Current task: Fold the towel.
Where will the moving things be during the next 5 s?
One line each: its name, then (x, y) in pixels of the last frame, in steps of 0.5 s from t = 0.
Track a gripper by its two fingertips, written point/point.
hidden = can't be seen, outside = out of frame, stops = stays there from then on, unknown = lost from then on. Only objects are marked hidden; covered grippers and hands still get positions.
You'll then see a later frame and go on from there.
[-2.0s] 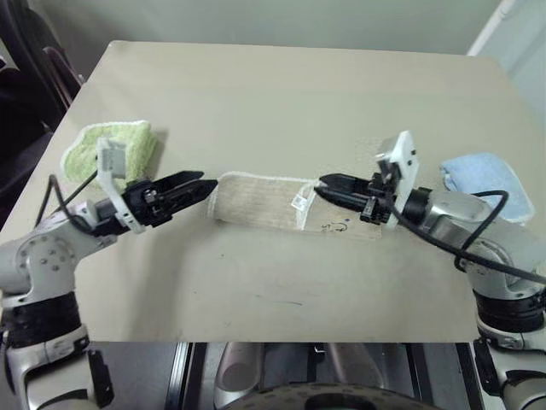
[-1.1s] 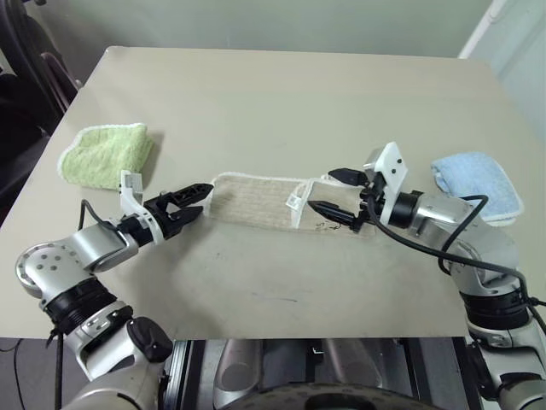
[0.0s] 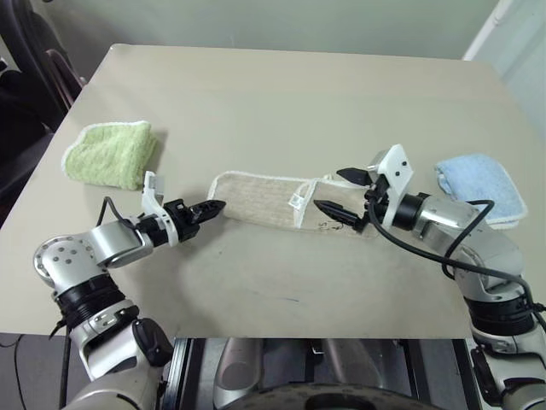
beige towel: (293, 204) (301, 198) (329, 197) (347, 202) (350, 205) stops
left gripper: (226, 202)/(224, 206) (244, 177)/(242, 181) (321, 199)/(319, 202) (381, 213)/(379, 214) (387, 223)/(385, 226) (396, 167)/(392, 168) (325, 145)/(323, 148) (340, 202)/(339, 203) (335, 216)/(334, 218) (320, 203)/(321, 214) (283, 181)/(289, 212)
right gripper: (336, 172)/(313, 202) (359, 166)/(333, 195) (400, 168)/(369, 195) (417, 171)/(381, 195) (419, 170)/(382, 194) (420, 160)/(386, 182) (375, 162)/(373, 166) (346, 182)/(345, 184) (360, 206)/(358, 209) (375, 193)/(369, 197) (395, 184)/(387, 188)

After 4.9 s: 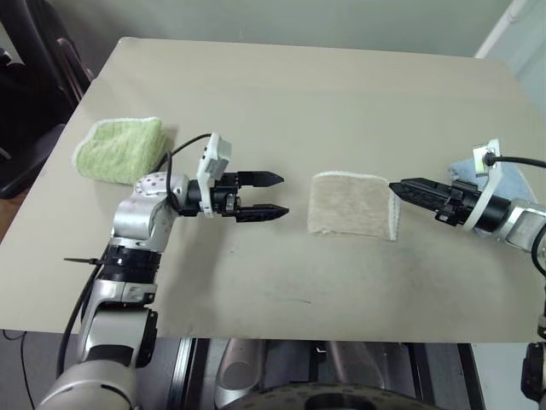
beige towel: (353, 205) (344, 203) (334, 202) (335, 201) (337, 201) (403, 143) (483, 136) (500, 165) (502, 180) (505, 183) (504, 185)
left gripper: (284, 179)/(289, 210) (278, 187)/(286, 217) (271, 195)/(283, 225) (266, 190)/(280, 214) (260, 187)/(276, 207) (270, 183)/(286, 202) (283, 183)/(297, 202) stops
right gripper: (399, 181)/(389, 185) (379, 194)/(377, 197) (358, 208)/(365, 209) (354, 206)/(360, 209) (357, 206)/(361, 208) (417, 143)/(420, 149) (500, 133)/(499, 140) (510, 172)/(508, 180) (507, 192)/(506, 200) (507, 196)/(504, 205) (537, 206)/(531, 214)

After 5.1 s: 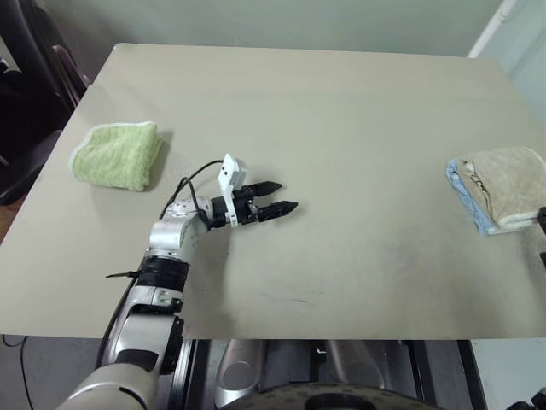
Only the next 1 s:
left gripper: (282, 185)/(299, 203) (281, 163)/(293, 192) (262, 176)/(273, 209)
right gripper: (544, 208)/(538, 216) (519, 152)/(484, 160) (419, 166)/(392, 192)

